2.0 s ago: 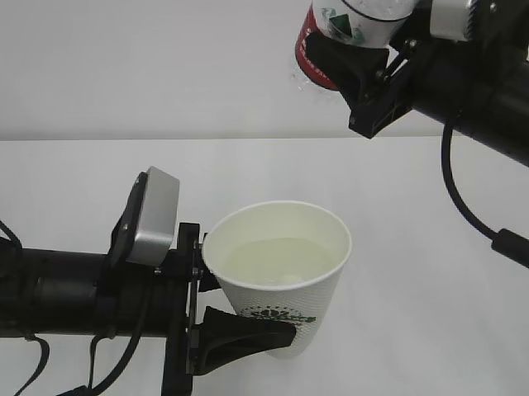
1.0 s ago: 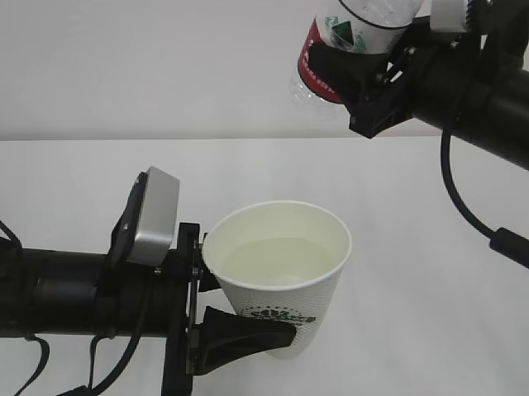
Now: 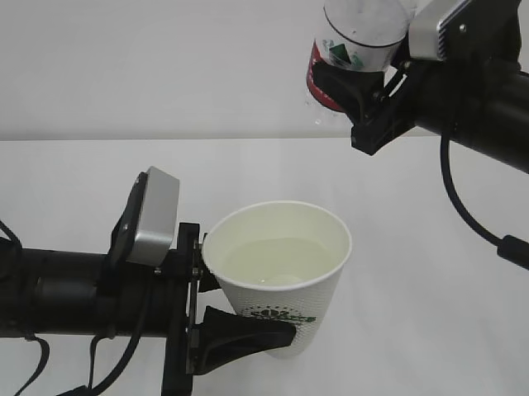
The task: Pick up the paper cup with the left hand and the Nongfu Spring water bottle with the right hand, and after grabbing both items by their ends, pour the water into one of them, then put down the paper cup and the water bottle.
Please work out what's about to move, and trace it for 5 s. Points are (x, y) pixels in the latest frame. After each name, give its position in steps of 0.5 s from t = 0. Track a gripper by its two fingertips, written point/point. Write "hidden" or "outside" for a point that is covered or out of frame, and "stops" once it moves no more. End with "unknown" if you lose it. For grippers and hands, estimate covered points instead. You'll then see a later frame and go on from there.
clear water bottle with red label: (365, 29) (375, 25) (391, 22) (438, 25) (488, 49) (514, 76) (521, 92) (522, 107) (510, 129) (499, 135) (488, 142)
robot's right gripper: (318, 74)/(353, 44) (328, 62)/(365, 35) (346, 66)/(383, 42) (393, 59)/(432, 41) (438, 70)/(479, 58) (467, 103)/(508, 97) (488, 116)/outside (480, 135)/(523, 131) (473, 160)/(514, 156) (466, 168)/(505, 164) (454, 166)/(492, 161)

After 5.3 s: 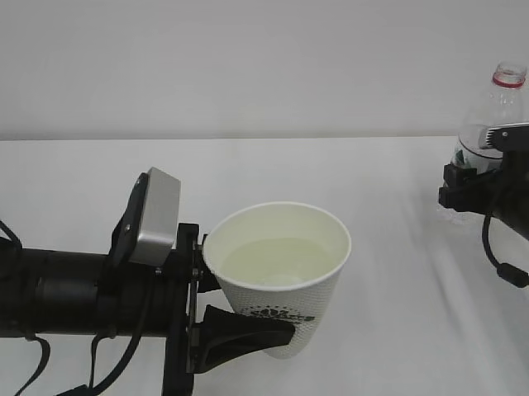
white paper cup: (279, 276) (277, 272) (276, 269) (276, 268) (276, 268) (276, 267) (274, 261) (258, 224) (242, 187) (227, 154) (213, 142)
clear water bottle with red label: (482, 145) (477, 146) (472, 147) (471, 153) stops
robot's left gripper: (283, 279)/(291, 325) (281, 273)/(291, 316) (281, 273)/(291, 316) (281, 273)/(291, 315) (281, 273)/(291, 316) (281, 272)/(291, 315) (281, 271)/(291, 313) (275, 247)/(289, 283) (252, 197)/(273, 223) (229, 171)/(254, 192) (215, 159)/(241, 177)
robot's right gripper: (448, 174)/(485, 170) (443, 183)/(479, 179) (439, 176)/(480, 172) (439, 183)/(488, 179) (451, 199)/(502, 196) (467, 201)/(518, 199) (485, 219)/outside stops

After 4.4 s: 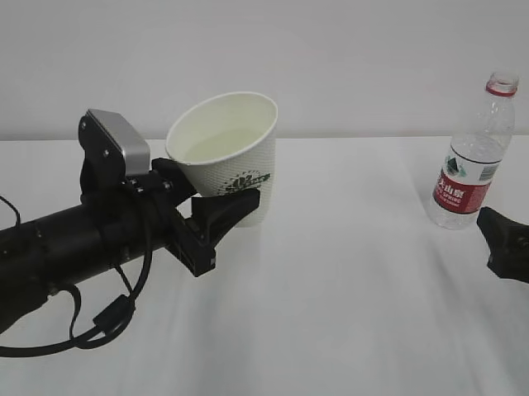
white paper cup: (228, 155) (215, 143) (203, 133) (184, 126) (127, 111) (99, 109) (72, 108) (46, 110) (22, 115) (22, 137) (36, 163)
robot's left gripper: (231, 173)/(256, 193) (216, 160)/(243, 179) (202, 151)/(230, 168) (186, 145)/(214, 160) (133, 130)/(162, 142) (91, 123)/(121, 132) (69, 128)/(101, 134) (42, 129)/(75, 131) (2, 131)/(34, 128) (14, 159)/(46, 156) (31, 188)/(61, 185)

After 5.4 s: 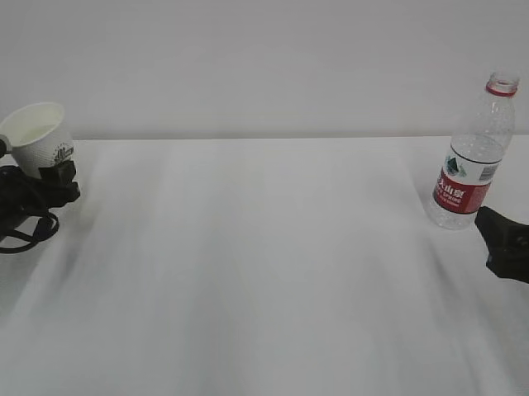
white paper cup: (41, 146) (54, 156) (57, 159) stops
robot's left gripper: (38, 168)/(67, 165) (52, 175)/(79, 172) (54, 178)/(80, 175) (45, 176)/(88, 171) (39, 199)/(84, 195) (20, 174)/(67, 171) outside/(43, 107) outside/(9, 58) outside outside outside
robot's right gripper: (482, 220)/outside (484, 220)/outside (487, 219)/outside (487, 219)/outside (487, 219)/outside (482, 220)/outside (496, 178)/outside (527, 134)/outside outside outside outside

